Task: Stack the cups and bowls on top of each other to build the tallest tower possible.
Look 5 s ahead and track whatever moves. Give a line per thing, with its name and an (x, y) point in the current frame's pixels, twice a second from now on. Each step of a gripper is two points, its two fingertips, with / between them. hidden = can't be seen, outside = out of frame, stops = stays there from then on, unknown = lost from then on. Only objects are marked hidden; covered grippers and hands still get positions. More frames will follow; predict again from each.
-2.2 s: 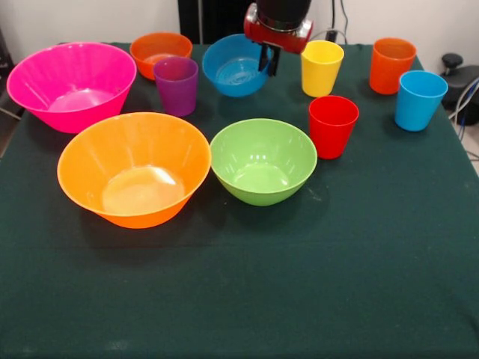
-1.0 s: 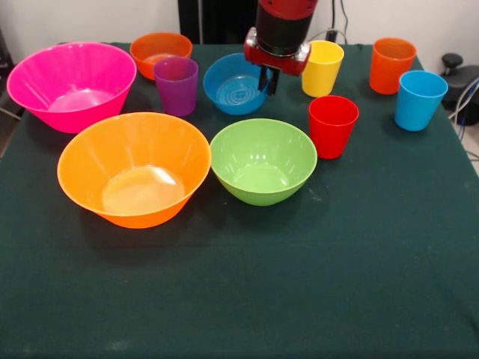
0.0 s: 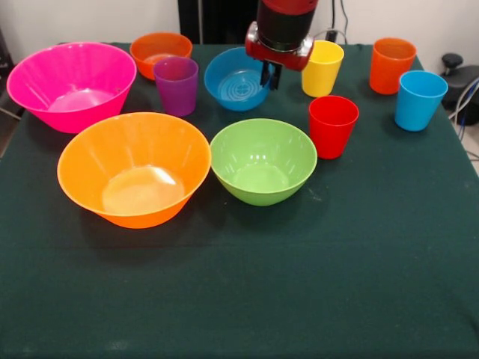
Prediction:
small blue bowl: (239, 79) (239, 66) (243, 60) (247, 49) (249, 40) (249, 41) (249, 44) (249, 44) (249, 44) (249, 42) (249, 39)
robot gripper: (263, 85)/(273, 89) (265, 72)/(275, 77) (270, 66)/(281, 70) (273, 54)/(285, 59) (275, 45)/(285, 50) (275, 46)/(286, 51) (275, 48)/(286, 53) (275, 49)/(286, 53) (275, 49)/(286, 53) (275, 47)/(285, 51) (274, 43)/(285, 48)

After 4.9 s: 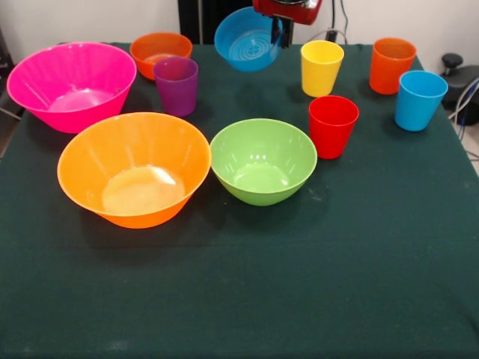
small blue bowl: (249, 39) (249, 40) (247, 43) (239, 56) (235, 71) (235, 81) (232, 89) (228, 101) (223, 111) (225, 111) (229, 113)
green bowl: (263, 161) (263, 161) (263, 161) (263, 161) (263, 161) (263, 161) (263, 161) (265, 168) (270, 178) (273, 183) (277, 187)
robot gripper: (274, 43)/(284, 48) (274, 43)/(285, 47) (272, 47)/(283, 51) (265, 61)/(275, 65) (260, 77)/(271, 81) (260, 86)/(271, 91) (258, 96)/(270, 100) (253, 112)/(265, 117) (248, 125)/(261, 130) (251, 125)/(264, 130) (256, 128)/(270, 132)

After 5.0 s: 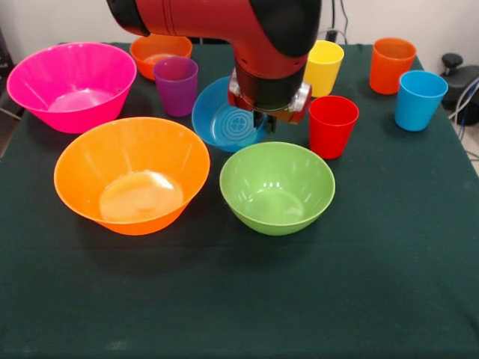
small blue bowl: (230, 114) (232, 117) (233, 123) (240, 141) (245, 152) (246, 153) (250, 157) (253, 160) (254, 160) (250, 159) (244, 159)
green bowl: (277, 188) (280, 191) (282, 194) (292, 206) (298, 212) (298, 213) (298, 215) stops
robot gripper: (257, 128)/(270, 132) (259, 132)/(272, 138) (260, 138)/(273, 143) (268, 155)/(282, 159) (273, 165)/(287, 169) (274, 166)/(288, 171) (276, 170)/(289, 175) (276, 172)/(290, 177) (279, 172)/(292, 176) (275, 171)/(288, 175) (267, 172)/(280, 176)

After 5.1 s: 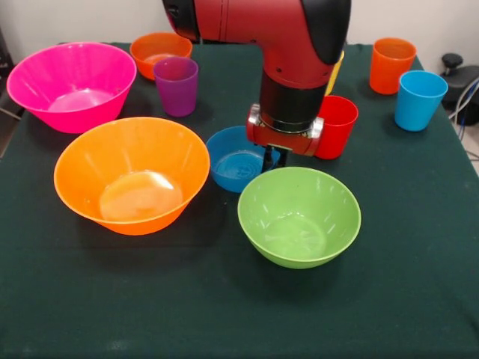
robot gripper: (266, 173)/(278, 177) (263, 172)/(276, 176) (263, 172)/(276, 176) (260, 172)/(275, 176) (243, 176)/(274, 182) (236, 176)/(273, 184) (239, 151)/(275, 159) (241, 117)/(278, 127) (242, 112)/(279, 122) (244, 111)/(280, 120) (245, 109)/(281, 119)

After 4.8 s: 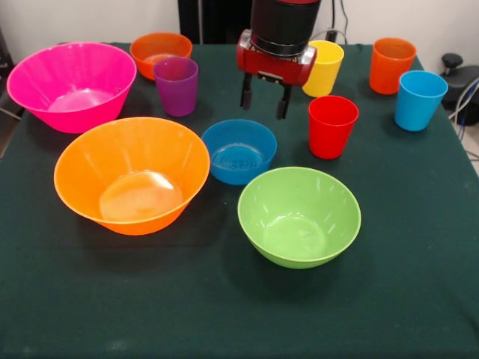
robot gripper: (245, 109)/(281, 119) (245, 109)/(281, 119) (245, 109)/(281, 118) (247, 108)/(282, 118) (248, 108)/(283, 117) (247, 108)/(282, 117) (247, 108)/(282, 117) (248, 107)/(284, 116) (252, 96)/(287, 105) (256, 87)/(290, 96) (257, 87)/(290, 95)

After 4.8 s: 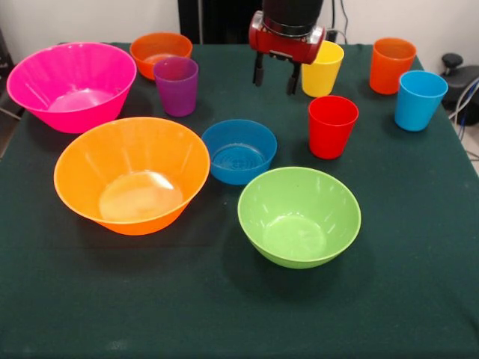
robot gripper: (257, 86)/(290, 95) (257, 89)/(290, 97) (257, 89)/(290, 97) (255, 88)/(288, 96) (260, 87)/(292, 95) (257, 88)/(290, 97) (254, 91)/(287, 99) (247, 107)/(280, 116) (250, 99)/(284, 108) (251, 82)/(285, 93) (254, 71)/(289, 83)

